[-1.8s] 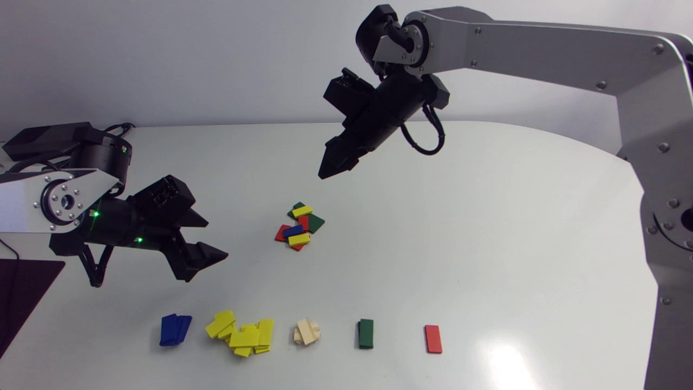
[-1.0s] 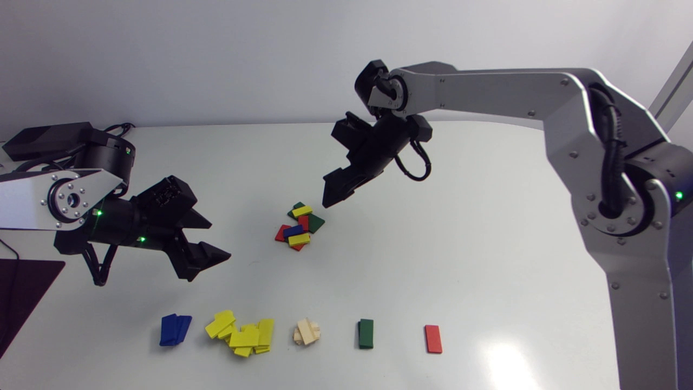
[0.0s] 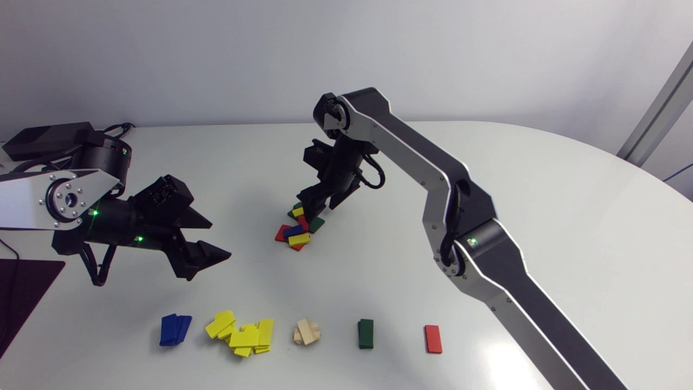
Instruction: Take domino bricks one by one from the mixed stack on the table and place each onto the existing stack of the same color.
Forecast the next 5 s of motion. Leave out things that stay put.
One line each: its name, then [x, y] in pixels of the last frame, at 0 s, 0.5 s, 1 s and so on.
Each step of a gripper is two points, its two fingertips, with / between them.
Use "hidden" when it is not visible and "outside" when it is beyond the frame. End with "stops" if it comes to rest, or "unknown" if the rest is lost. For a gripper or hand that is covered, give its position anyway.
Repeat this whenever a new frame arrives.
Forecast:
green domino brick: [297, 209] hidden hidden hidden hidden [297, 209] [297, 209] [302, 212] [312, 215] [313, 221] [312, 224]
yellow domino brick: [302, 211] [302, 211] hidden hidden hidden [302, 211] [302, 211] [308, 216] [320, 229] stops
green domino brick: [315, 225] [315, 225] [318, 223] hidden hidden hidden [321, 221] [320, 226] [324, 239] stops
green domino brick: hidden hidden hidden hidden hidden [307, 219] [307, 219] [307, 219] [343, 235] stops
robot's left gripper: [212, 229]/[230, 263] [210, 230]/[229, 263] [209, 230]/[228, 263] [209, 230]/[228, 263] [233, 221]/[249, 252] [269, 201]/[286, 227] [277, 182]/[296, 203] [279, 199]/[298, 219] [305, 210]/[322, 235] [297, 189]/[317, 210] [291, 194]/[311, 215]
robot's right gripper: [307, 226]/[332, 210] [296, 233]/[322, 216] [280, 248]/[306, 231] [298, 247]/[325, 234] [304, 225]/[334, 209] [330, 273]/[361, 248] [334, 278]/[367, 245] [335, 277]/[367, 243] [341, 282]/[373, 247] stops

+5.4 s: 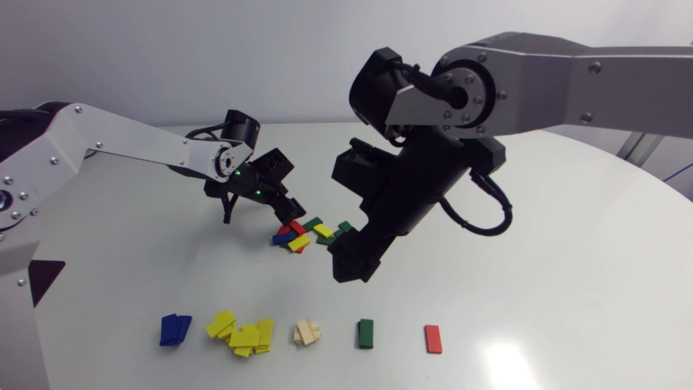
green domino brick: [312, 224] [312, 224] [312, 224] [312, 224] [312, 223] [312, 223] [305, 206] [326, 239] [364, 279] hidden hidden
robot's left gripper: [287, 194]/[306, 218] [293, 202]/[310, 228] [301, 212]/[316, 239] [299, 209]/[314, 235] [302, 218]/[314, 239] [308, 222]/[313, 231] [299, 211]/[303, 218] [316, 236]/[319, 246] [360, 285]/[362, 297] [383, 262]/[388, 271] [375, 272]/[383, 278]
robot's right gripper: [336, 287]/[367, 250] [336, 287]/[368, 250] [336, 288]/[367, 251] [336, 288]/[367, 251] [336, 288]/[368, 251] [338, 290]/[369, 253] [341, 288]/[372, 251] [372, 267]/[404, 231] [413, 260]/[445, 229] [426, 269]/[457, 240] [425, 266]/[456, 237]

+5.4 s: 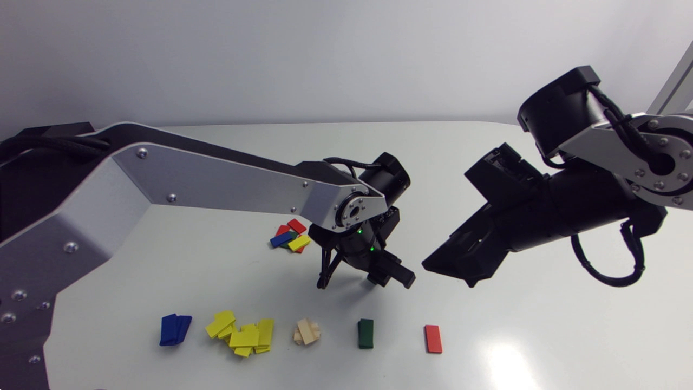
robot's left gripper: [370, 274]/[383, 283] [352, 247]/[383, 266] [274, 208]/[303, 239] [265, 224]/[291, 260] [265, 230]/[290, 266] [267, 230]/[292, 266] [269, 230]/[293, 267] [269, 231]/[294, 268] [269, 230]/[294, 268] [269, 230]/[294, 268] [272, 235]/[296, 274]
robot's right gripper: [421, 272]/[452, 242] [416, 274]/[447, 244] [389, 270]/[409, 236] [383, 276]/[399, 241] [380, 299]/[393, 261] [381, 311]/[393, 272] [374, 307]/[386, 269] [373, 303]/[384, 269] [376, 293]/[381, 275] [370, 312]/[374, 289] [370, 342]/[371, 317]

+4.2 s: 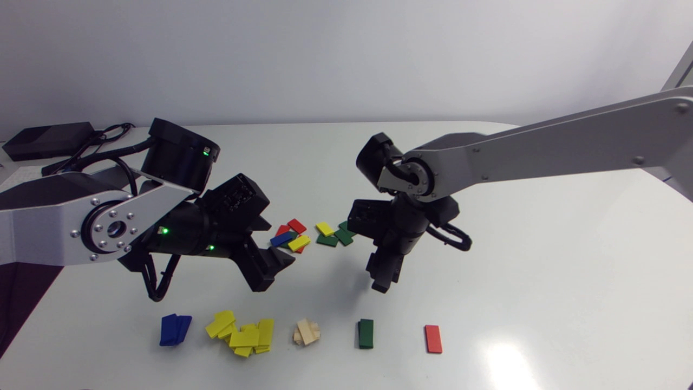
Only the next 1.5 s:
robot's right gripper: [376, 282]/[381, 263] [375, 334]/[377, 310] [368, 346]/[370, 321] [367, 347]/[369, 323]

